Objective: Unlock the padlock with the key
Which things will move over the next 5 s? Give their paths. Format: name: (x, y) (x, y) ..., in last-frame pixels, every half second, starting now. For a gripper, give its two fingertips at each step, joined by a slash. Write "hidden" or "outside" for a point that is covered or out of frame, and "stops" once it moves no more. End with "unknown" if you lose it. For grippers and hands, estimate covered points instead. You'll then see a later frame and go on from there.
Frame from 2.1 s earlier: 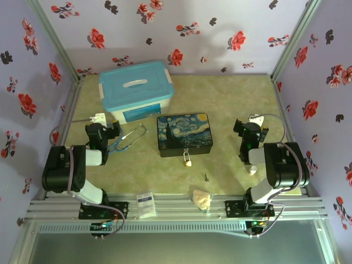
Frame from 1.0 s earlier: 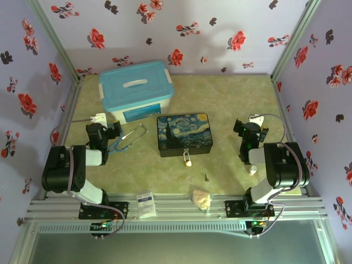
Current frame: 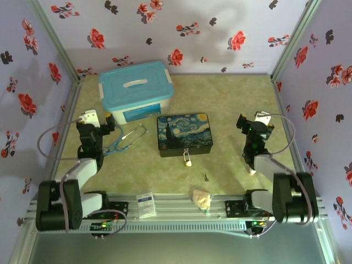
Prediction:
small key: (206, 178) (206, 178) (206, 178) (206, 178) hidden hidden hidden (188, 159) (179, 158) (175, 158) (173, 157)
robot's left gripper: (87, 118)/(107, 114) (99, 125)/(113, 116) (138, 144)/(152, 141) (151, 154)/(166, 152) (154, 154)/(169, 152) (153, 156)/(168, 154) (156, 156)/(170, 153) (166, 160)/(174, 151) (171, 158)/(174, 151) (173, 154)/(174, 153) (171, 151)/(171, 151)
robot's right gripper: (246, 116)/(265, 122) (231, 127)/(247, 134) (211, 157)/(226, 161) (206, 172)/(216, 174) (207, 180)/(213, 180) (209, 178)/(209, 178) (205, 175)/(205, 175) (196, 163)/(196, 163) (181, 157)/(181, 157) (176, 157)/(176, 157) (174, 158)/(184, 158)

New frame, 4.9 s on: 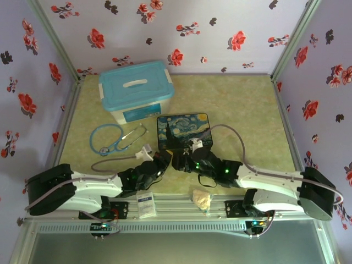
small key: (173, 157) (175, 153) (178, 150) (180, 149) (182, 147) (183, 147) (183, 147) (189, 149) (205, 155) (211, 158) (211, 159)
robot's left gripper: (172, 152)/(172, 152) (177, 143)/(177, 143) (181, 141)/(181, 141) (182, 140)/(182, 140) (182, 141)/(182, 141) (183, 141)/(183, 141) (182, 141)/(182, 141) (175, 141)/(183, 140) (173, 151)/(189, 151) (181, 157)/(194, 158) (186, 157)/(192, 157)
robot's right gripper: (173, 158)/(184, 158) (175, 153)/(179, 152) (180, 151)/(180, 150) (184, 148)/(185, 147) (187, 148)/(187, 147) (182, 146)/(183, 146) (182, 146)/(182, 146) (189, 148)/(189, 148) (211, 152)/(211, 152) (215, 161)/(215, 161) (215, 161)/(215, 161)

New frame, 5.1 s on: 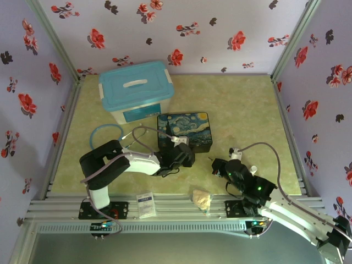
small key: (211, 160) (210, 160) (208, 160) (207, 160) (207, 160) (206, 161) (201, 164) (200, 163) (196, 160) stops
brass padlock: hidden hidden hidden hidden (189, 158) (188, 158) (188, 155) (189, 152) (189, 151) stops
robot's right gripper: (214, 160)/(215, 160) (212, 160)/(212, 160) (210, 161)/(210, 161) (210, 161)/(210, 161) (209, 161)/(210, 161) (209, 161)/(209, 161) (203, 165)/(203, 165) (204, 163)/(204, 163) (199, 160)/(199, 160) stops

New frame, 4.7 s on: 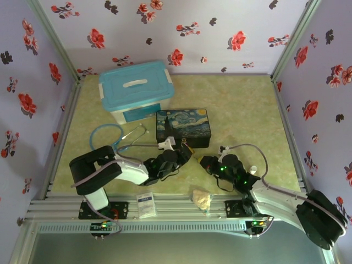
small key: (196, 158) (196, 157) (196, 156) (198, 154) (198, 152) (201, 152) (200, 152) (202, 150) (200, 153) (203, 151) (213, 155)
brass padlock: (189, 149) (189, 149) (189, 149) (190, 148) (190, 147) (193, 147) (193, 146) (193, 145) (193, 147) (196, 146) (196, 152)
robot's left gripper: (191, 151)/(191, 150) (190, 151)/(191, 150) (190, 151)/(191, 150) (193, 151)/(194, 150) (194, 150)/(194, 149) (195, 149)/(196, 148) (195, 148)/(195, 147) (196, 147)/(196, 146) (194, 149)/(195, 148) (200, 148)/(201, 147) (198, 154)/(199, 154)
robot's right gripper: (200, 159)/(200, 159) (200, 158)/(200, 158) (199, 157)/(199, 157) (201, 156)/(201, 156) (202, 152)/(202, 152) (204, 151)/(204, 152) (202, 153)/(202, 153) (204, 150)/(204, 150) (201, 153)/(201, 153) (203, 152)/(203, 152) (213, 157)/(213, 157)

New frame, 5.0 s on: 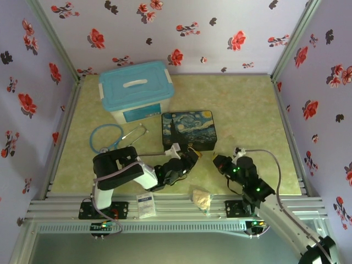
small key: (213, 155) (204, 154) (198, 153) (196, 153) (194, 148) (192, 143) (191, 141) stops
robot's left gripper: (198, 154)/(199, 154) (196, 155)/(197, 155) (184, 153)/(189, 150) (195, 150)/(198, 150) (198, 149)/(198, 149) (191, 139)/(191, 139) (190, 137)/(190, 137) stops
robot's right gripper: (213, 158)/(213, 158) (204, 157)/(204, 157) (200, 157)/(200, 157) (196, 156)/(196, 156) (195, 155)/(197, 156) (192, 144)/(194, 146) (192, 140)/(192, 141) (193, 140)/(193, 140) (191, 141)/(191, 142) stops

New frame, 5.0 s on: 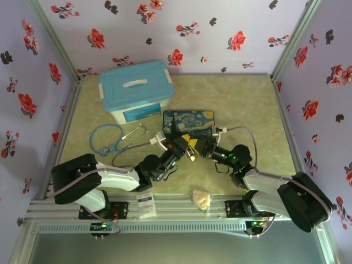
small key: (189, 140) (188, 140) (189, 144) (197, 150) (204, 156) (208, 160) (208, 160) (208, 161) (208, 162) (208, 162) (206, 165)
robot's left gripper: (189, 136)/(189, 136) (188, 137)/(188, 137) (182, 137)/(184, 135) (180, 150)/(188, 147) (189, 154)/(199, 153) (188, 156)/(197, 155) (193, 151)/(197, 151) (195, 149)/(200, 149) (195, 151)/(199, 151) (195, 153)/(198, 152) (195, 154)/(196, 153)
robot's right gripper: (189, 141)/(189, 142) (189, 142)/(189, 142) (192, 144)/(192, 144) (205, 151)/(206, 151) (209, 157)/(209, 157) (209, 160)/(209, 160) (210, 161)/(210, 161) (211, 162)/(211, 162) (211, 162)/(211, 162) (210, 163)/(211, 163) (208, 165)/(208, 165)

